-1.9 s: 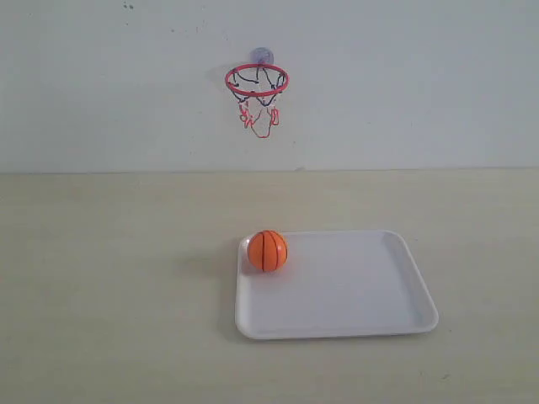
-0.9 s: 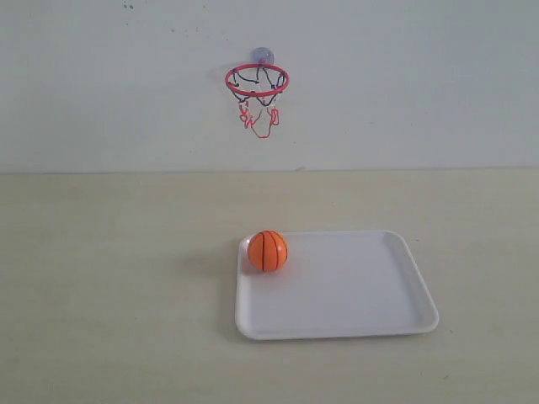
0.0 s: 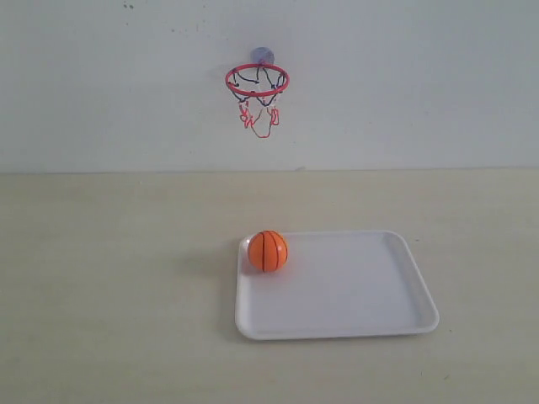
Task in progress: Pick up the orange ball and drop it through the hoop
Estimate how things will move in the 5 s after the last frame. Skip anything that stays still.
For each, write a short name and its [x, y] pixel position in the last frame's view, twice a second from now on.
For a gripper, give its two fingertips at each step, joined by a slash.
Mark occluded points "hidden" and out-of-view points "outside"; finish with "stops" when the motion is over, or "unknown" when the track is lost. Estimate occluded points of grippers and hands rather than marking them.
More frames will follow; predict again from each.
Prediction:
small orange basketball: [267, 251] [267, 251] [267, 251] [267, 251] [267, 251] [267, 251] [267, 251] [267, 251] [269, 252] [278, 230] [288, 208]
robot's right gripper: outside outside outside [372, 133]/[373, 133] [270, 200]/[289, 185] [248, 246]/[287, 237] [244, 242]/[293, 233] [245, 254]/[294, 247] [253, 252]/[286, 249] [254, 250]/[287, 246] [265, 204]/[300, 198]

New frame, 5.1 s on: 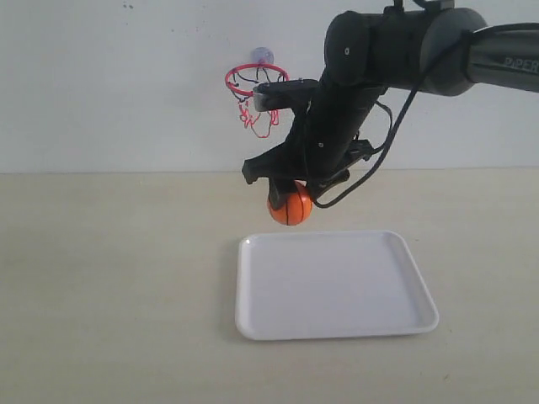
small orange basketball: [290, 204] [331, 152] [372, 100] [384, 72] [323, 37] [293, 33] [276, 37] [266, 49] [258, 74] [240, 132] [224, 186]
robot's right gripper: [272, 205]/[306, 197] [330, 170]/[366, 160] [355, 105]/[393, 98] [363, 67]/[398, 70] [308, 24]/[332, 29] [283, 7]/[304, 14] [255, 32]/[279, 38] [257, 39]/[283, 42] [254, 62]/[279, 64] outside [330, 4]/[359, 17]

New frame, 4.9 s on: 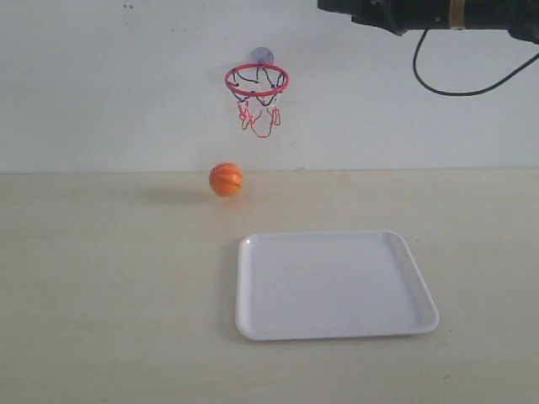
small orange basketball: [226, 179] [215, 213] [221, 243] [220, 256] [219, 264] [221, 254] [222, 241] [225, 229] stops
robot's right gripper: [319, 1]/[351, 14] [345, 18]/[346, 19] outside [470, 71]/[470, 71] [467, 78]/[467, 78] [442, 24]/[442, 24] outside outside outside outside outside

